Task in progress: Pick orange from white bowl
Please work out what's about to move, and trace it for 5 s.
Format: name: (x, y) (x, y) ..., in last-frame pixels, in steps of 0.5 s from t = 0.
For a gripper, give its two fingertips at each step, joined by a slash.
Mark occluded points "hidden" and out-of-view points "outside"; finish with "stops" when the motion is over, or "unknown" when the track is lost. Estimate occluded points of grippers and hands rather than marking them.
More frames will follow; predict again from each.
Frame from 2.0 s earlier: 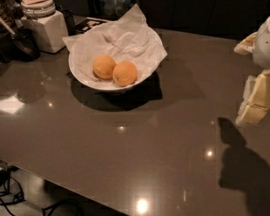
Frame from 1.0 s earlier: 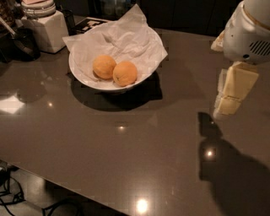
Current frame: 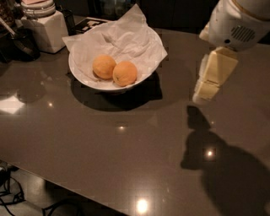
robot gripper: (199, 102)/(197, 95) (179, 87)/(178, 81) (163, 79)/(164, 73) (150, 74)/(152, 69) (136, 69)/(139, 64) (129, 63)/(134, 59) (121, 57)/(128, 53) (116, 64)/(128, 52) (112, 70)/(135, 41) (111, 73)/(132, 47) (112, 76)/(132, 52)

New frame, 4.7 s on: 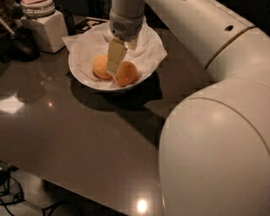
orange: (125, 74) (125, 74) (125, 74) (125, 74) (125, 74) (125, 75) (124, 75) (120, 69) (118, 66) stops
robot gripper: (111, 74)/(132, 49) (113, 77)/(133, 54) (113, 80)/(132, 59) (114, 85)/(132, 63) (115, 85)/(132, 66) (116, 84)/(131, 68) (116, 84)/(131, 68) (112, 79)/(127, 63) (110, 76)/(124, 60) stops

